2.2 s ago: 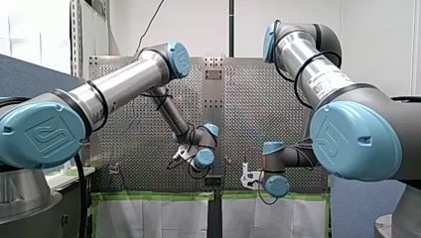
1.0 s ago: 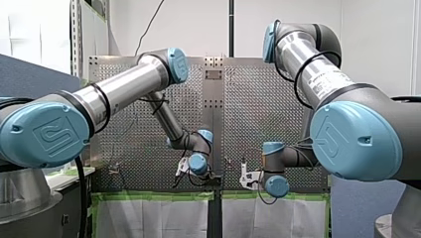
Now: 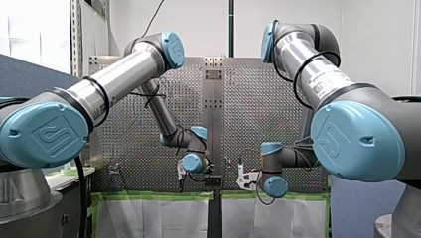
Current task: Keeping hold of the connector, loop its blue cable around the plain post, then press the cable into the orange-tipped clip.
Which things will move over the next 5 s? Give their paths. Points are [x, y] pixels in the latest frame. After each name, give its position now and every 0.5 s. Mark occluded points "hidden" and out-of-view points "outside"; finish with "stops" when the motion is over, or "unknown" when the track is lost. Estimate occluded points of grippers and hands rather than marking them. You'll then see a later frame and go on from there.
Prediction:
robot's left gripper: [210, 167] [210, 165] [208, 164] [209, 164] [209, 165] [209, 169] [209, 172] [209, 171] [209, 171] [204, 174] [207, 174]

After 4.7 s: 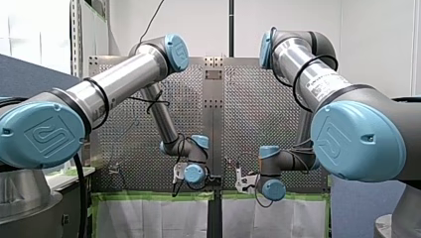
robot's left gripper: [205, 173] [210, 172] [211, 168] [213, 166] [213, 167] [214, 163] [213, 161] [212, 164] [205, 168] [203, 169] [199, 181]
robot's right gripper: [254, 178] [253, 176] [255, 174] [258, 172] [260, 172] [261, 168] [262, 166] [262, 166] [260, 169] [259, 185] [259, 186]

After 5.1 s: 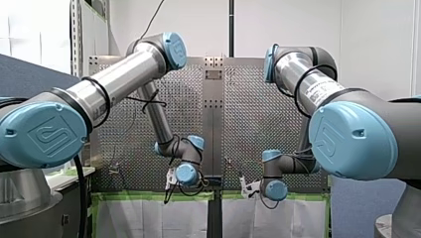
robot's left gripper: [200, 181] [204, 170] [209, 171] [220, 165] [222, 167] [218, 168] [218, 162] [222, 164] [219, 170] stops

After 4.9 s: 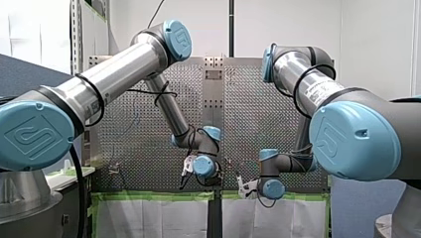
blue cable with connector: [239, 166] [239, 166] [240, 166] [240, 166] [240, 165] [240, 165] [241, 160] [242, 157] [246, 157] [249, 159] [251, 157]
robot's right gripper: [256, 185] [256, 185] [256, 185] [256, 185] [256, 185] [254, 188] [255, 176] stops

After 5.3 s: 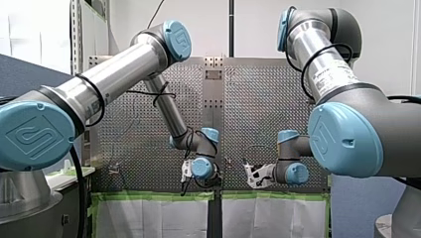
robot's left gripper: [215, 172] [217, 166] [217, 166] [216, 167] [218, 167] [220, 167] [217, 167] [212, 171] [213, 162] [218, 132] [207, 111]

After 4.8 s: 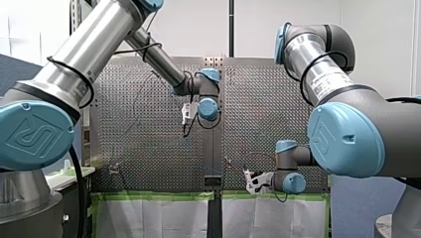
robot's left gripper: [212, 115] [210, 117] [209, 126] [206, 146] [205, 153] [205, 155] [207, 164] [205, 166] [211, 163] [207, 162] [208, 174]

